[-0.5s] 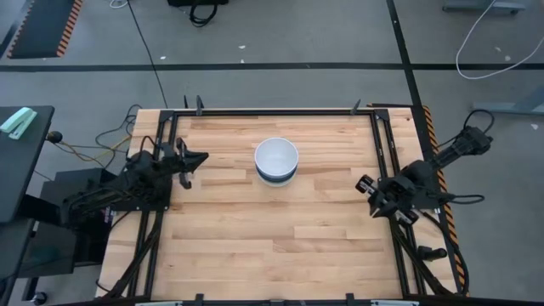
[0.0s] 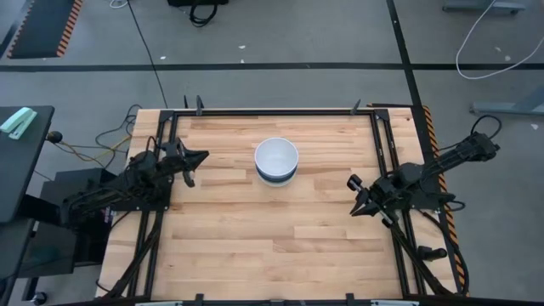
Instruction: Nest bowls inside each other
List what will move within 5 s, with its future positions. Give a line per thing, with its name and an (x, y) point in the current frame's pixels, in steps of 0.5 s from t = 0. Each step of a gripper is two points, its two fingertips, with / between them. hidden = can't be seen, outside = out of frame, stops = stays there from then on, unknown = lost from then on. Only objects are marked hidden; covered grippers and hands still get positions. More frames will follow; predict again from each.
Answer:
robot's right gripper: (351, 215)/(350, 213) (345, 217)/(343, 216) (346, 206)/(345, 204) (355, 198)/(353, 196) (354, 195)/(353, 193) (354, 190)/(353, 188) (345, 193)/(344, 191) stops

